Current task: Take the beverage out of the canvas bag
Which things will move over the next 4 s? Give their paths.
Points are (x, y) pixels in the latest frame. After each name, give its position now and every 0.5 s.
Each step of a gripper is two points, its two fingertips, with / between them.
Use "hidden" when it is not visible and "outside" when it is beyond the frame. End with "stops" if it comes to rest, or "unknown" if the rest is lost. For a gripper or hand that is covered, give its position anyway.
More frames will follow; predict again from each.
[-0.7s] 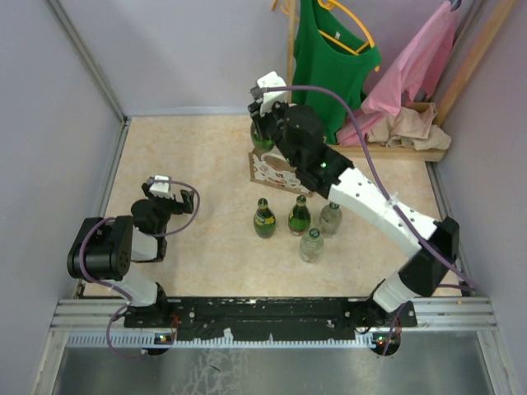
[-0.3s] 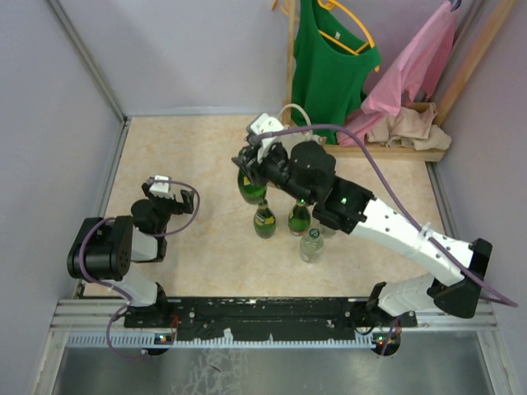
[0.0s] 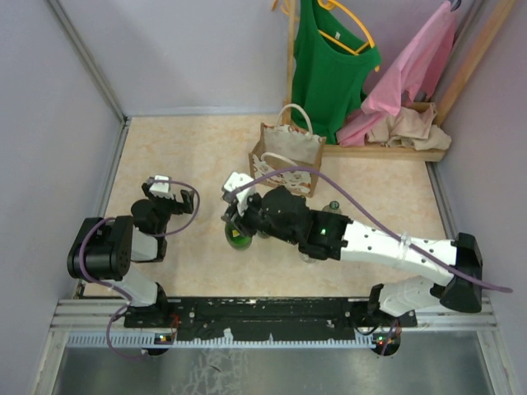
green glass bottle: (237, 232) (250, 238) (263, 245) (272, 250) stops
robot's right gripper: (224, 212)/(228, 205) (255, 228)/(261, 222) (264, 226)/(270, 221) (266, 231)/(272, 226) (256, 232)/(274, 220) (271, 187)/(302, 175) (390, 134)/(416, 150) (393, 173)/(418, 188) (399, 171)/(425, 186)

